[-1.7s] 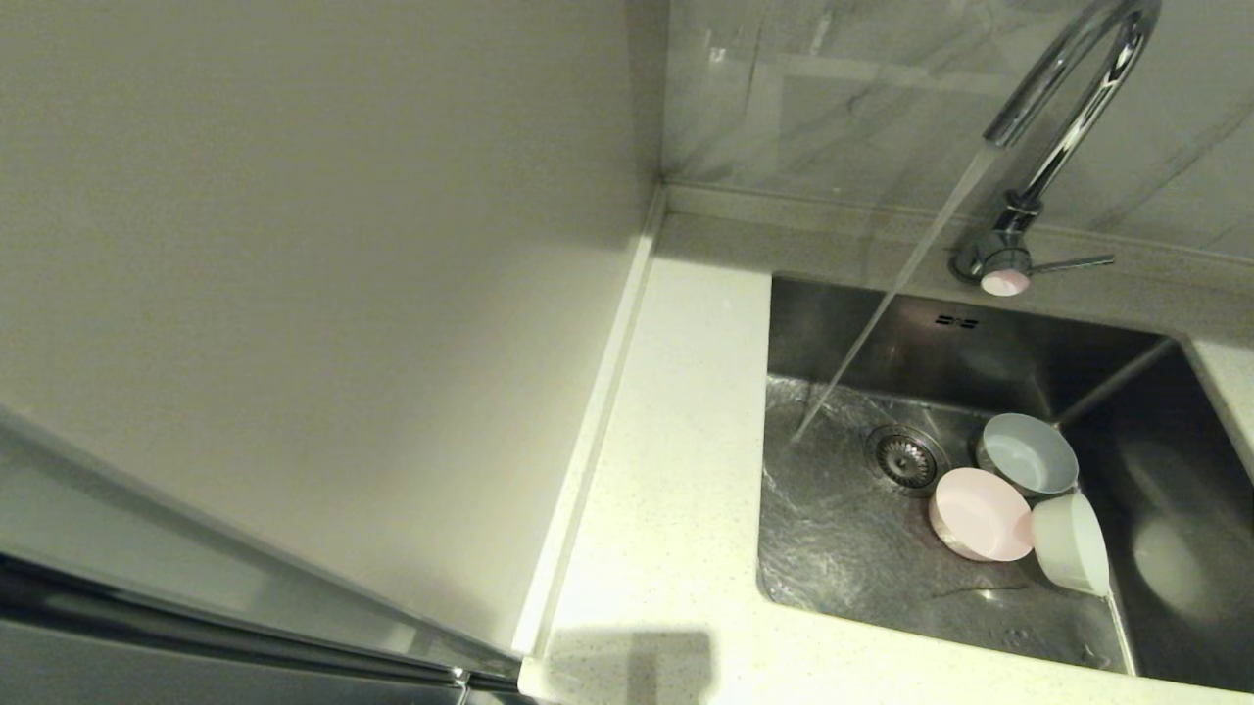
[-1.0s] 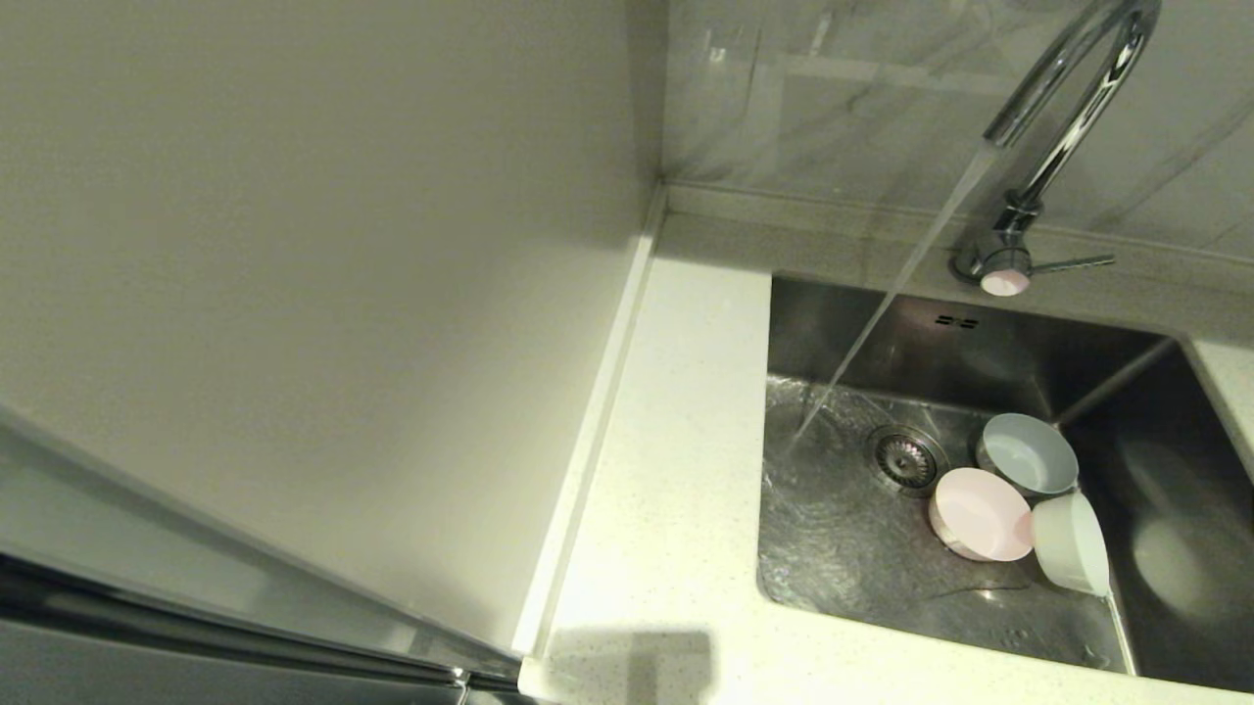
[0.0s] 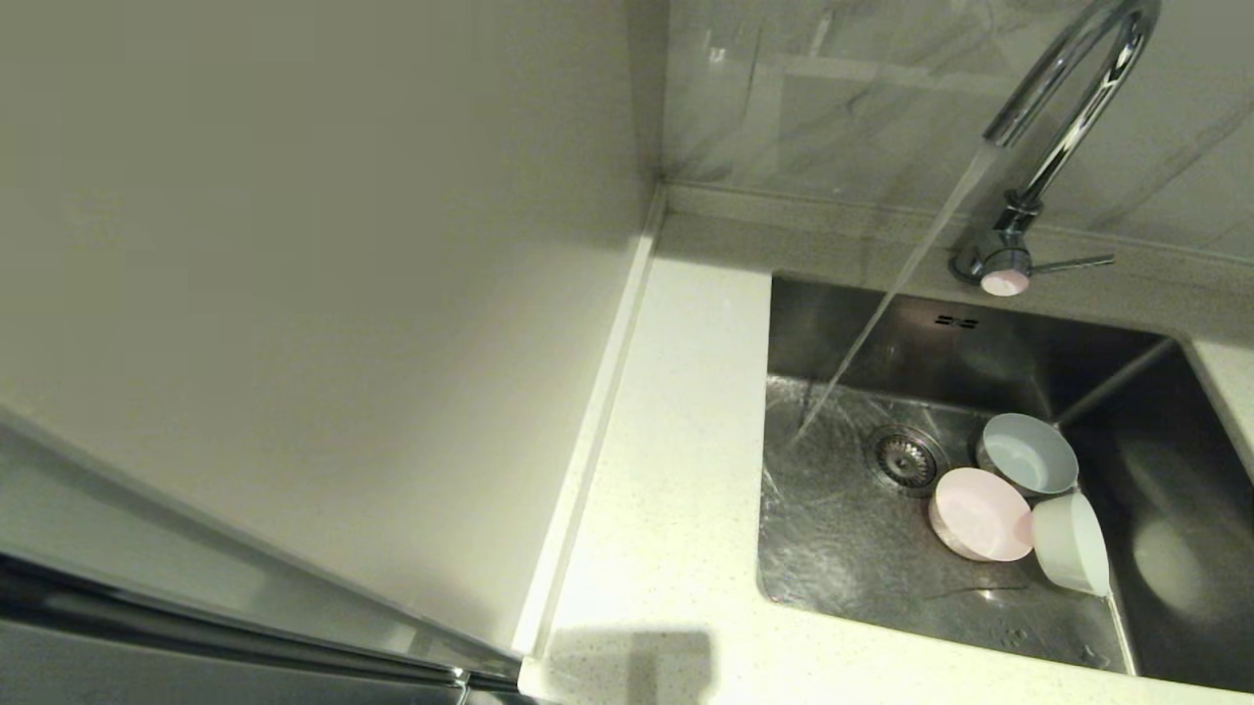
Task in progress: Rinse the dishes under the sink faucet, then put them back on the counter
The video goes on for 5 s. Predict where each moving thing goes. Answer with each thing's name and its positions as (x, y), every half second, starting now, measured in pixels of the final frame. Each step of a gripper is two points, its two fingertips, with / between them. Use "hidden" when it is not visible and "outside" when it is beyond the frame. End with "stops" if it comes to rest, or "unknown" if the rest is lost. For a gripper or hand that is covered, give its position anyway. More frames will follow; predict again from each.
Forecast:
robot's right gripper: outside outside outside outside outside (1233, 319)/(1234, 321) (1177, 314)/(1177, 317) (1121, 294)/(1120, 296) (1081, 294)/(1080, 296) (1072, 274)/(1071, 276) (1072, 259)/(1071, 261)

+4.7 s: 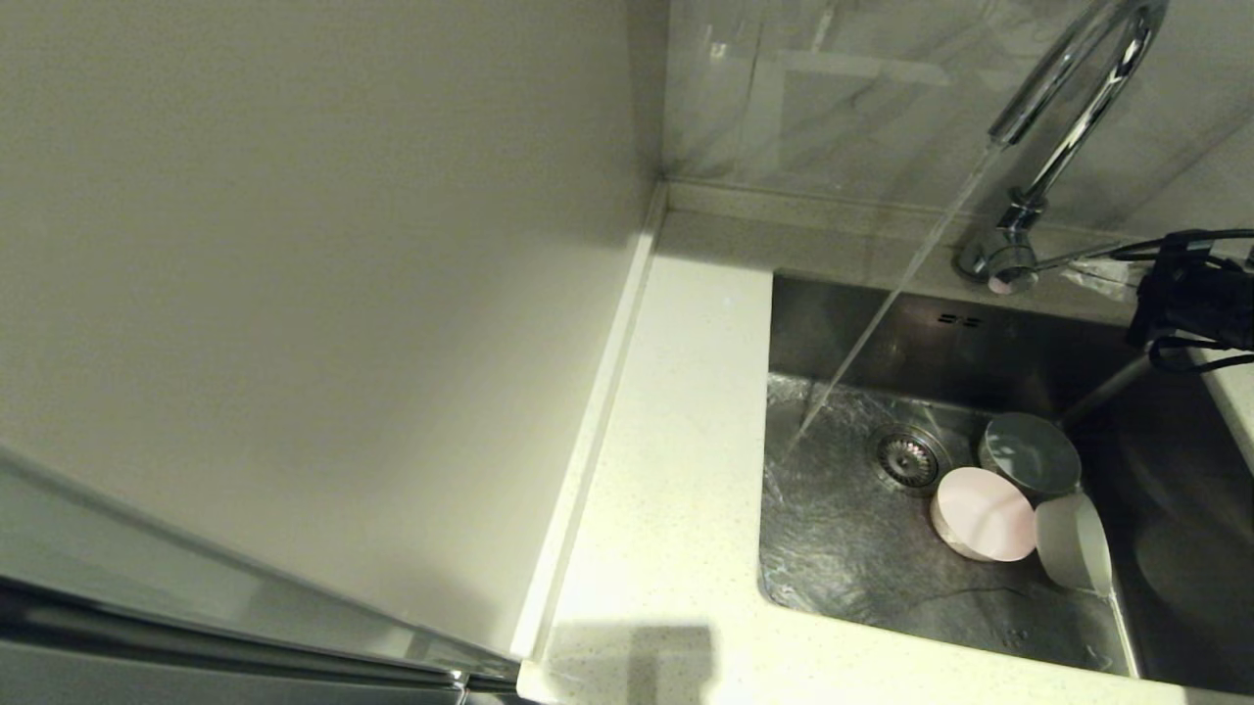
robot's right gripper: (1071, 267)/(1070, 269) (1076, 264)/(1076, 266) (1151, 298)/(1150, 301) outside (1177, 532)/(1179, 532) (1090, 386)/(1092, 387) (1055, 431)/(1058, 432) (1009, 429)/(1064, 446) (970, 419)/(1044, 432) (969, 425)/(1048, 438) (960, 422)/(1039, 435)

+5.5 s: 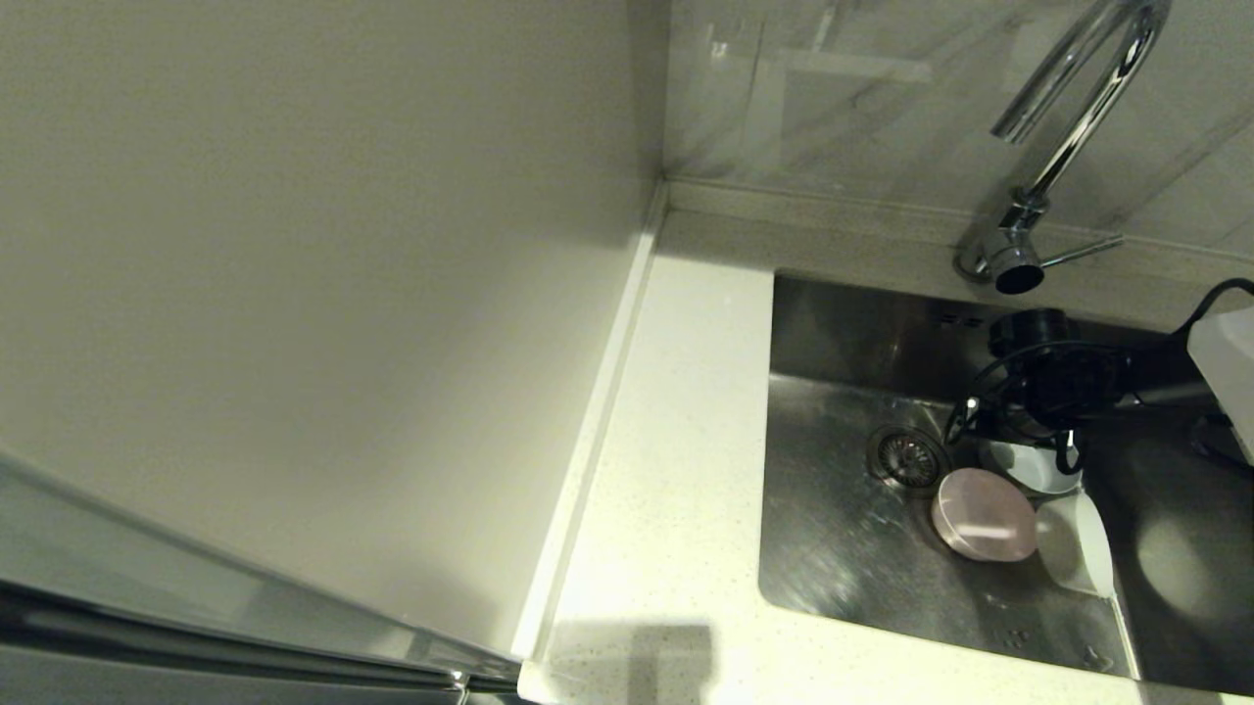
blue-grey bowl: (1029, 456) (1029, 456) (1050, 470) (1058, 464) (1109, 435) (1160, 386) hidden hidden hidden hidden hidden
pale green bowl: (1072, 544) (1072, 544) (1078, 560) (1083, 580) stops
robot's right gripper: (957, 425)/(1034, 438) (975, 431)/(1036, 443) (1001, 451)/(1003, 452) (1010, 443)/(1011, 443) (1049, 406)/(1052, 406) (1156, 323)/(1159, 323) outside outside outside outside (1086, 358)/(1191, 366)

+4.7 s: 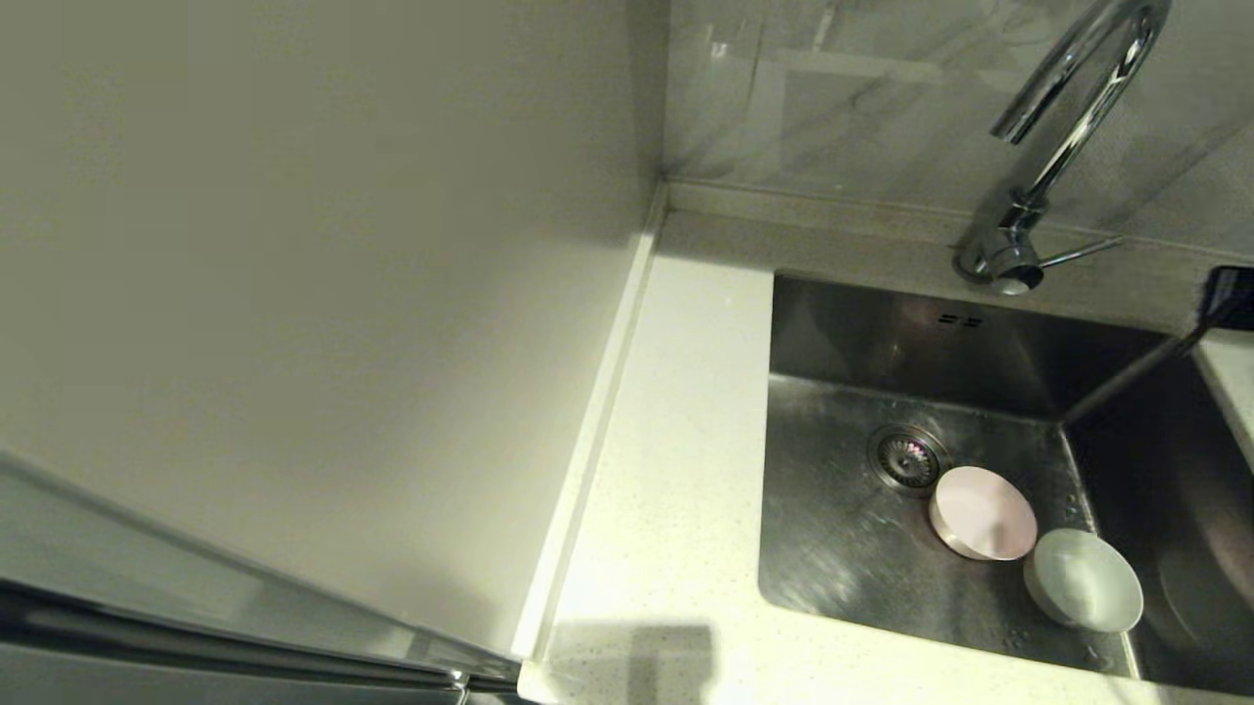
pink bowl: (984, 515) (984, 515) (984, 515) (984, 515) (984, 515) (985, 513) (1008, 475) (1091, 372) hidden hidden hidden
robot's right gripper: (1195, 308)/outside (1040, 427)/(1142, 434) (963, 480)/(1055, 485) (921, 504)/(1006, 508) (905, 516)/(985, 521) (921, 521)/(964, 523) (948, 474)/(950, 474) (1014, 364)/(1017, 364) outside outside outside

